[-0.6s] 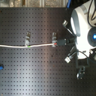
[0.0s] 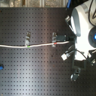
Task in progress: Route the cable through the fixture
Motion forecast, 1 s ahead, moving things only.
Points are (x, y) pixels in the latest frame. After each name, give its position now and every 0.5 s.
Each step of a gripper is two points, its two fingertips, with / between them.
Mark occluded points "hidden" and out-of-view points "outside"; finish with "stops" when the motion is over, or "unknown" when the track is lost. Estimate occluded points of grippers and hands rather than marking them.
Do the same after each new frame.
robot's right gripper: (75, 43)/(75, 42) (73, 42)/(73, 41) (70, 42)/(70, 42)

